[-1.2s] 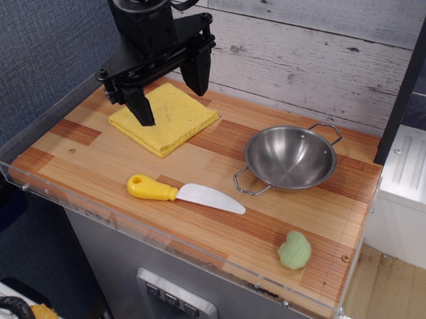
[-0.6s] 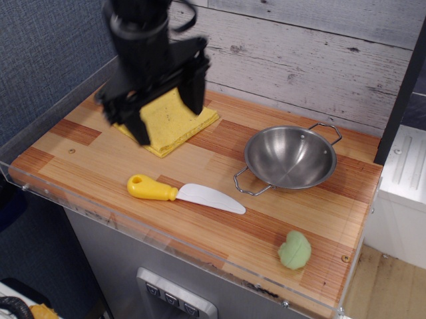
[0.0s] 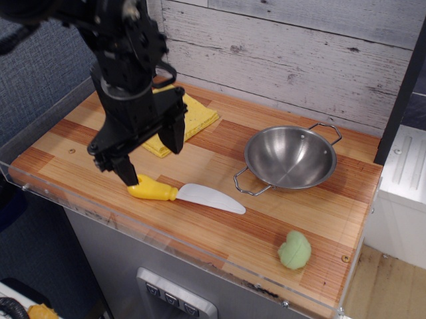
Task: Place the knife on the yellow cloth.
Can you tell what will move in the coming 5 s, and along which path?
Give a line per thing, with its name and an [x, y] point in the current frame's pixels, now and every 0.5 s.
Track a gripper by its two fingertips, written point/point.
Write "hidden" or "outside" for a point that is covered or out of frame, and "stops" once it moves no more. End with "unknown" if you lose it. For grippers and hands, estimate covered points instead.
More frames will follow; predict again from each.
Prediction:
yellow-handled toy knife: [184, 194] [184, 195] [184, 201] [184, 206] [173, 186] [163, 142] [153, 97] [152, 108] [156, 112] [156, 116] [156, 119]
black robot gripper: [132, 185]/[177, 153] [139, 201]/[179, 174] [149, 204]/[180, 183] [159, 207]/[180, 193] [151, 188]/[171, 173] [142, 146]/[160, 132] [133, 104]/[149, 90] [133, 114]/[148, 101] [136, 122]/[150, 107] [139, 125]/[160, 105] [138, 117]/[164, 91]

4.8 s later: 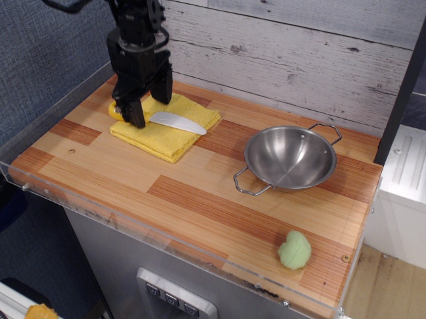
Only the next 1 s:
black robot gripper: [140, 128]/[166, 104] [134, 101]/[162, 73] [116, 80]/[145, 49]

